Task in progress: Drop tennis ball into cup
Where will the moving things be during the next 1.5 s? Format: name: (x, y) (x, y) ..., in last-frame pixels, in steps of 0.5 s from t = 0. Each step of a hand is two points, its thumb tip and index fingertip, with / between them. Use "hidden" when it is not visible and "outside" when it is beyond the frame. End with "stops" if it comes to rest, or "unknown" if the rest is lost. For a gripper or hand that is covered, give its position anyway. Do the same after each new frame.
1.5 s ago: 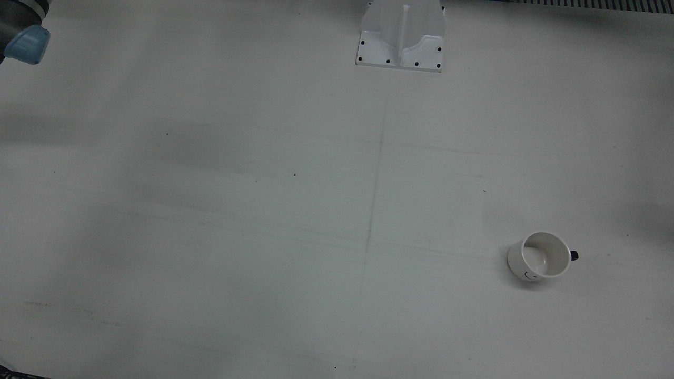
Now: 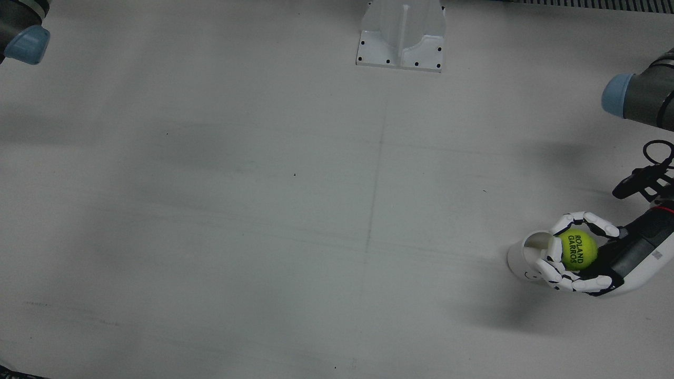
yellow tennis ball: (576, 251) (560, 252) (544, 253) (536, 261)
five-fingered robot hand: (554, 232)/(555, 240) (544, 230)/(537, 245) (535, 228)/(519, 251) (661, 278)/(656, 313)

